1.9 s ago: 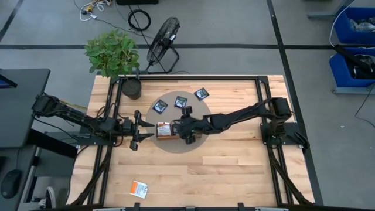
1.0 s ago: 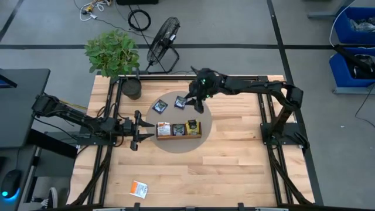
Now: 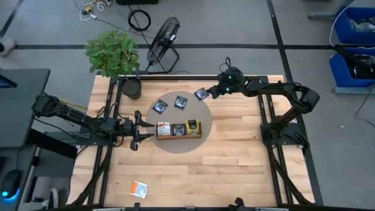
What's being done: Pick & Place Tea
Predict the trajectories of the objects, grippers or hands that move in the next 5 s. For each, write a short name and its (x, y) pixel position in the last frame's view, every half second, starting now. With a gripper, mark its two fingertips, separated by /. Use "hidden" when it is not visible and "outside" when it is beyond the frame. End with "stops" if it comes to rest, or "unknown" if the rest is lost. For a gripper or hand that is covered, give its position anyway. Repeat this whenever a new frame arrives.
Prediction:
dark tea packet: (202, 94) (202, 94) (202, 94) (202, 94) (202, 94) (202, 94) (201, 96) (202, 101) (201, 105) stops
robot's right gripper: (206, 91)/(209, 89) (207, 93)/(212, 90) (203, 94)/(209, 91) (201, 87)/(207, 83) (204, 95)/(209, 91) (205, 97)/(208, 94) (207, 96)/(207, 96) (208, 99)/(208, 99) (205, 101)/(205, 101) (203, 103)/(204, 101) (203, 106)/(207, 98)

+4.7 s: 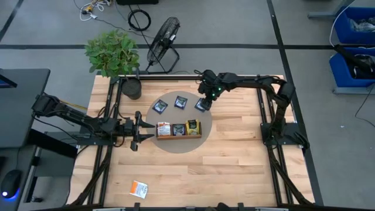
dark tea packet: (201, 105) (202, 105) (203, 106) (203, 106) (204, 106) (204, 105) (204, 106) (202, 108) (201, 110) (197, 111) (190, 111)
robot's right gripper: (202, 106)/(205, 101) (204, 108)/(208, 100) (205, 108)/(208, 103) (209, 106)/(209, 106) (209, 104)/(209, 104) (209, 101)/(209, 101) (208, 104)/(208, 104) (207, 107)/(207, 107) (205, 107)/(205, 107) (200, 107)/(200, 107) (192, 108)/(192, 108)

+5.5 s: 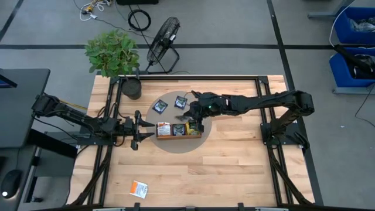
dark tea packet: (182, 118) (180, 138) (180, 141) (180, 141) (180, 141) hidden hidden hidden hidden hidden hidden
robot's left gripper: (155, 125)/(155, 133) (155, 125)/(155, 133) (155, 125)/(155, 133) (155, 126)/(155, 133) (155, 126)/(155, 134) (155, 126)/(155, 134) (155, 126)/(155, 134) (156, 126)/(155, 134) (161, 127)/(161, 135) (164, 127)/(164, 135) (165, 131)/(165, 133)
robot's right gripper: (184, 114)/(184, 114) (179, 121)/(179, 121) (182, 142)/(180, 135) (179, 144)/(176, 134) (178, 142)/(176, 132) (178, 140)/(177, 132) (177, 137)/(176, 135) (176, 135)/(176, 135) (172, 132)/(172, 132) (169, 134)/(169, 134) (168, 133)/(168, 133)

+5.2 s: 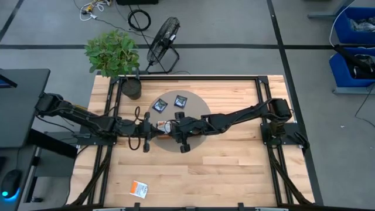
robot's left gripper: (165, 132)/(165, 132) (165, 129)/(165, 129) (166, 125)/(166, 125) (172, 124)/(172, 124) (174, 124)/(174, 124) (173, 125)/(173, 125) (175, 125)/(175, 125) (176, 124)/(176, 125) (180, 121)/(179, 127) (188, 120)/(187, 126) (181, 120)/(180, 126)
robot's right gripper: (169, 136)/(169, 135) (181, 133)/(180, 128) (198, 125)/(199, 119) (200, 127)/(200, 121) (200, 127)/(200, 121) (200, 127)/(200, 121) (200, 126)/(200, 121) (200, 127)/(201, 121) (200, 127)/(201, 121) (200, 126)/(201, 120) (199, 123)/(200, 117)

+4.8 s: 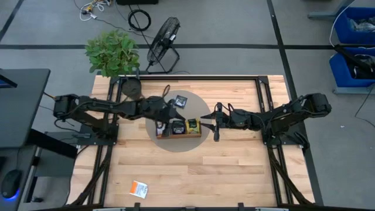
robot's left gripper: (185, 120)/(184, 126) (175, 119)/(174, 126) (163, 117)/(163, 124) (159, 117)/(159, 124) (155, 115)/(155, 121) (153, 115)/(153, 121) stops
robot's right gripper: (200, 123)/(200, 118) (204, 116)/(205, 110) (206, 109)/(207, 104) (203, 98)/(204, 93) (193, 95)/(194, 91) (189, 93)/(189, 89) (185, 95)/(186, 91) (182, 98)/(183, 92) (189, 99)/(190, 94) (192, 92)/(192, 91) (183, 90)/(183, 90)

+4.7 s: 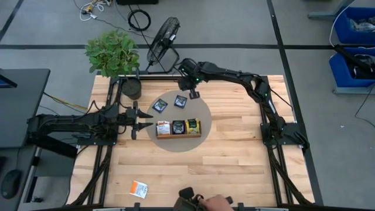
robot's right gripper: (185, 86)/(185, 86) (176, 92)/(176, 92) (172, 98)/(172, 98) (172, 101)/(172, 101) (177, 110)/(177, 110) (180, 111)/(180, 111) (182, 108)/(182, 108) (184, 110)/(186, 101) (186, 111)/(188, 101) (187, 108)/(188, 100) (190, 105)/(190, 105)

